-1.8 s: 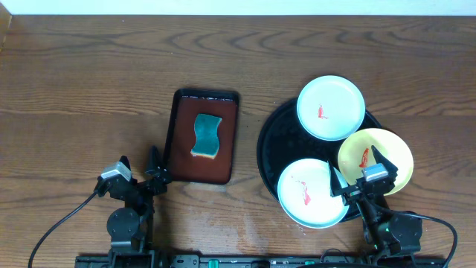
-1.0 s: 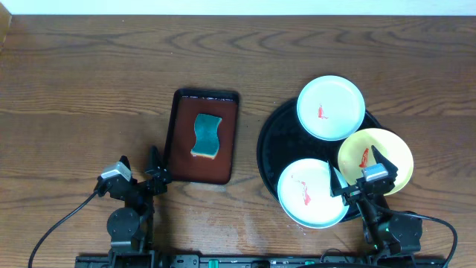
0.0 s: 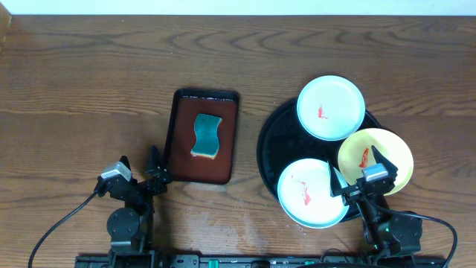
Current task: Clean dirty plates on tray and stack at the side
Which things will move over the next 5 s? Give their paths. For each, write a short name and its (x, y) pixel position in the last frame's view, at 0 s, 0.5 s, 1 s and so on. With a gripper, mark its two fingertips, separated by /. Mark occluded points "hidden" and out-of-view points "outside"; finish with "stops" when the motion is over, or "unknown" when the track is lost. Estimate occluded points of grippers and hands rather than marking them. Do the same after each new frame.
robot's left gripper: (126, 157)/(154, 148) (126, 157)/(154, 148) (126, 157)/(154, 148) (126, 157)/(154, 148) (126, 157)/(154, 148) (126, 157)/(154, 148) (125, 156)/(153, 148) (136, 150)/(164, 147) (136, 132)/(166, 124) (164, 135)/(187, 127) (194, 145)/(216, 144)
robot's right gripper: (329, 160)/(369, 148) (329, 160)/(369, 148) (329, 160)/(369, 148) (329, 160)/(369, 148) (329, 160)/(369, 148) (329, 160)/(369, 148) (329, 160)/(369, 148) (326, 160)/(365, 144) (332, 144)/(373, 126) (310, 129)/(340, 120) (313, 157)/(336, 159)

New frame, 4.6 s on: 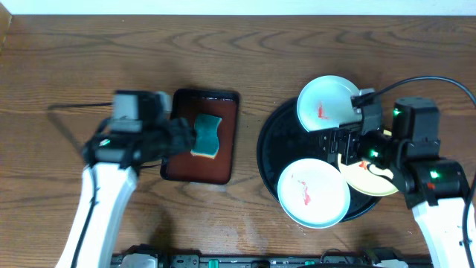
green and yellow sponge: (206, 136) (206, 137) (206, 138) (205, 136) (204, 138) (207, 147) (207, 147) (207, 147) (206, 147) (215, 149) (265, 158)
light blue plate: (314, 193) (314, 193) (314, 193) (305, 186) (298, 176) (300, 172) (299, 171) (297, 168) stops
robot's left gripper: (178, 139)/(199, 133) (196, 143)/(215, 142) (205, 141)/(207, 141) (197, 130)/(206, 130) (195, 132)/(207, 131) (191, 132)/(211, 131) (191, 133)/(211, 131) (191, 136)/(211, 134) (206, 145)/(208, 145) (204, 146)/(206, 146) (260, 128)/(262, 128)
robot's right gripper: (311, 136)/(338, 131) (313, 160)/(337, 163) (323, 176)/(348, 183) (331, 208)/(340, 214) (331, 182)/(331, 182) (326, 171)/(336, 176) (327, 175)/(335, 177) (327, 168)/(327, 168) stops

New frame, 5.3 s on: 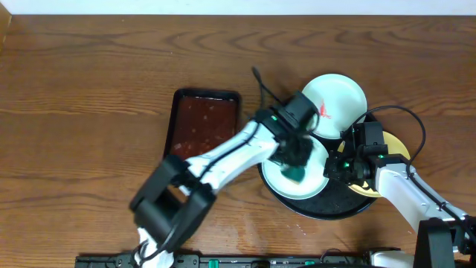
green and yellow sponge: (295, 164) (282, 156) (277, 153) (277, 152) (277, 150) (288, 155) (298, 162) (293, 159) (280, 151) (259, 142) (227, 138)
light blue plate: (296, 165) (295, 164) (294, 163) (294, 162) (294, 162) (294, 162) (295, 162) (295, 162) (295, 161) (298, 159) (302, 153)
robot's left gripper: (302, 159)/(303, 160) (286, 161)/(288, 161) (292, 149)/(294, 150) (305, 166)/(307, 167) (270, 143)/(272, 144) (296, 150)/(297, 150) (310, 164)/(311, 165) (298, 158)/(299, 159) (271, 144)/(273, 144) (256, 117)/(259, 117) (195, 119)/(204, 118)
robot's right gripper: (327, 168)/(327, 168) (327, 168)/(327, 168) (325, 168)/(325, 168) (325, 168)/(325, 168) (325, 168)/(325, 168) (325, 168)/(325, 168) (326, 167)/(326, 167) (326, 167)/(326, 167) (326, 168)/(326, 168) (334, 165)/(334, 165) (348, 147)/(348, 147)

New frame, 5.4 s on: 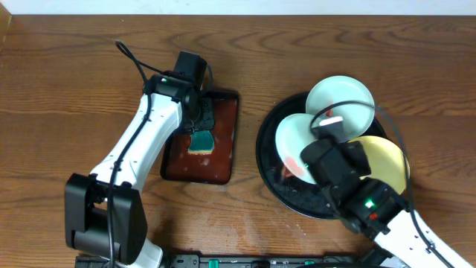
light blue plate: (306, 148) (296, 150) (298, 132) (302, 133) (302, 133) (304, 132) (302, 134) (327, 133) (406, 111) (437, 135) (428, 139)
robot's left gripper: (195, 125)/(209, 123) (187, 114)/(215, 111) stops
robot's right gripper: (340, 142)/(340, 142) (323, 142)/(323, 142) (324, 128)/(324, 128) (325, 127)/(325, 127) (326, 127)/(326, 127) (329, 126)/(329, 126) (330, 126)/(330, 126) (324, 150)/(324, 150) (440, 137)/(440, 137) (472, 166)/(472, 166) (450, 145)/(457, 157)

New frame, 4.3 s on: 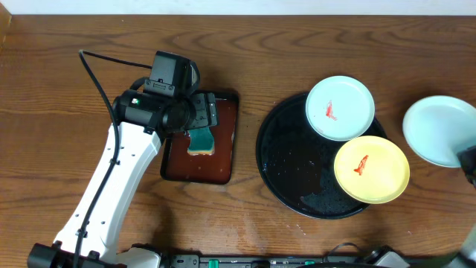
light blue plate: (443, 131) (428, 140) (426, 139) (424, 137) stops
yellow plate: (372, 170) (372, 170) (373, 168) (374, 166) (376, 165) (340, 165) (311, 165) stops
robot's left gripper: (186, 114)/(217, 110) (186, 114)/(217, 110) (186, 114)/(217, 110) (186, 114)/(217, 110) (186, 114)/(217, 110) (186, 114)/(217, 110) (186, 114)/(217, 110) (185, 116)/(211, 114) (205, 142)/(207, 142) (196, 138)/(213, 136) (201, 132)/(203, 132)
robot's right gripper: (472, 161)/(472, 161) (453, 162)/(455, 165) (432, 143)/(443, 156) (407, 175)/(418, 184) (405, 186)/(405, 186) (365, 166)/(365, 166) (341, 166)/(352, 169) (342, 141)/(354, 142) (340, 143)/(352, 144) (348, 145)/(361, 147) (349, 160)/(362, 164)

